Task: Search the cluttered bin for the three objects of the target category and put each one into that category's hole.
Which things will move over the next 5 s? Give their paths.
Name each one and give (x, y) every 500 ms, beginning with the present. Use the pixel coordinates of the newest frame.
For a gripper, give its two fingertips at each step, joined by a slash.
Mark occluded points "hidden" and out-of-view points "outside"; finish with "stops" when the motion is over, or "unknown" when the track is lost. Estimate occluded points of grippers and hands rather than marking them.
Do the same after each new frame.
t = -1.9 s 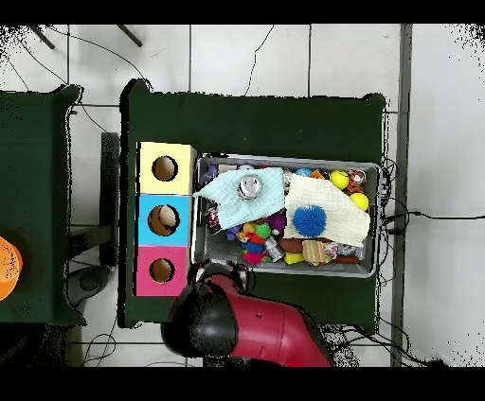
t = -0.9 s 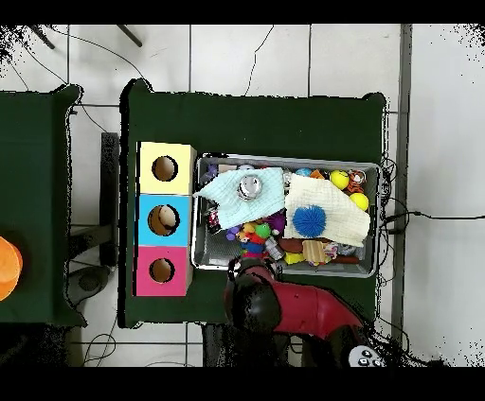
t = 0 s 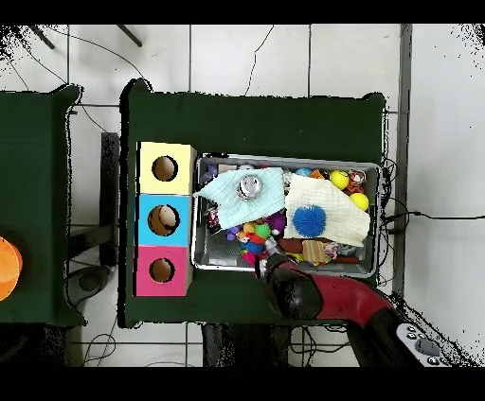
gripper: (262, 255)/(276, 254) (268, 244)/(282, 243) (276, 236)/(289, 234) (281, 228)/(295, 225) (282, 213)/(297, 208) (287, 206)/(301, 200) (305, 207)/(320, 202) (322, 204)/(336, 200) (322, 205)/(336, 202) (321, 197)/(335, 194) (327, 196)/(327, 196)

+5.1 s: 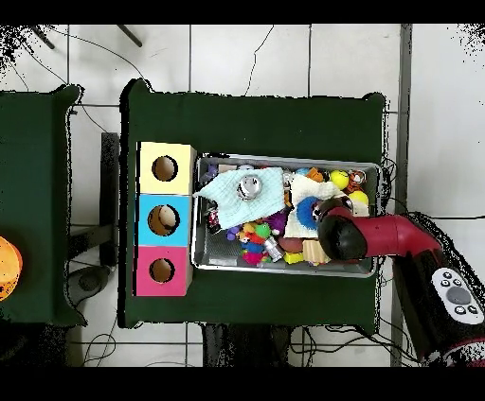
cream cloth: (325, 208) (322, 208) (321, 211) (314, 216) (306, 221) (294, 225) (292, 222) (302, 225) (314, 227) (321, 220) (330, 211)
blue spiky ball: (311, 213) (308, 217) (304, 229) (298, 236) (293, 238) hidden hidden (294, 237) (294, 237) (297, 236) (301, 235)
gripper: (327, 196)/(327, 196) (322, 196)/(322, 196) (329, 210)/(329, 210) (326, 221)/(326, 221) (314, 223)/(314, 223) (307, 225)/(307, 225) (304, 223)/(304, 223) (311, 226)/(311, 226) (332, 227)/(333, 227) (348, 218)/(348, 218) (355, 203)/(355, 203)

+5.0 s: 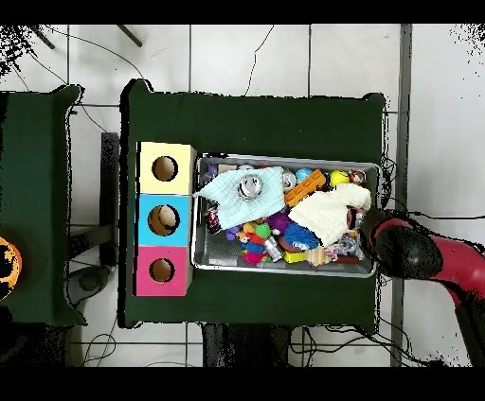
cream cloth: (329, 212) (337, 205) (345, 196) (349, 191) (343, 193) (339, 194) (339, 192) (340, 193) stops
gripper: (355, 203)/(355, 203) (362, 196)/(362, 196) (368, 186)/(368, 186) (371, 179)/(371, 179) (356, 181)/(356, 181) (343, 184)/(343, 184) (334, 181)/(349, 178) (338, 183)/(352, 180) (342, 191)/(357, 189) (340, 212)/(357, 209) (310, 219)/(326, 214)

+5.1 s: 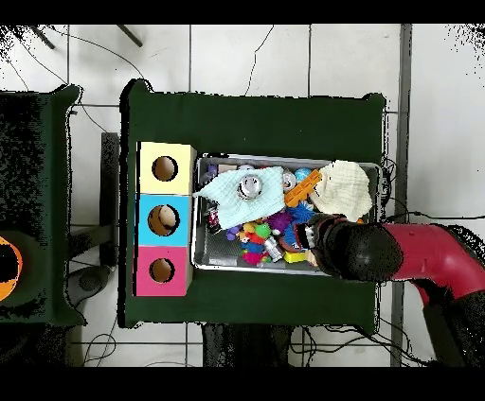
gripper: (302, 227)/(318, 222) (297, 247)/(312, 242) (303, 263)/(318, 259) (319, 270)/(334, 266) (331, 275)/(346, 272) (327, 276)/(342, 272) (313, 280)/(327, 275) (306, 286)/(319, 281) (310, 288)/(323, 282) (317, 282)/(329, 276) (325, 282)/(337, 275)

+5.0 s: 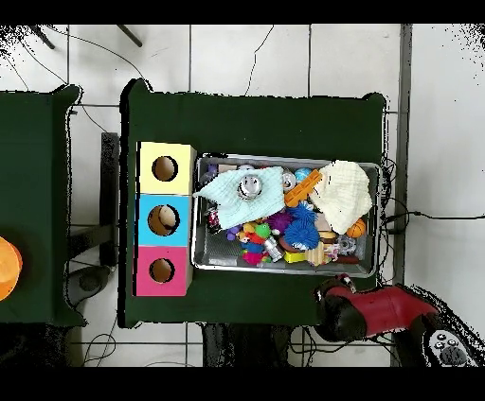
striped wooden block: (317, 253) (317, 253) (317, 253) (317, 253) (317, 253) (317, 253) (317, 253) (317, 253) hidden hidden (329, 255)
gripper: (325, 282)/(336, 275) (327, 279)/(339, 273) (333, 277)/(345, 270) (338, 277)/(349, 271) (339, 281)/(352, 276) (347, 280)/(361, 276) (348, 264)/(362, 261) (334, 251)/(348, 247) (307, 250)/(321, 245) (299, 259)/(311, 253) (305, 260)/(317, 256)

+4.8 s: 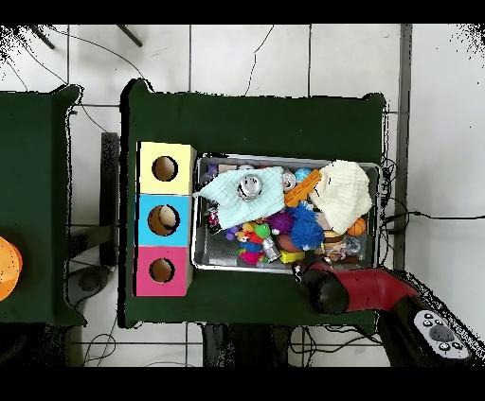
striped wooden block: (327, 256) (330, 252) (329, 253) (318, 258) (318, 258) (318, 258) (318, 258) (319, 257) (321, 253) (325, 249) (330, 245)
gripper: (301, 260)/(313, 255) (310, 261)/(323, 257) (326, 262)/(339, 258) (328, 257)/(343, 253) (325, 258)/(339, 254) (317, 261)/(330, 257) (315, 261)/(328, 257) (318, 262)/(331, 258) (326, 258)/(329, 257) (326, 255)/(328, 254) (333, 250)/(334, 249)

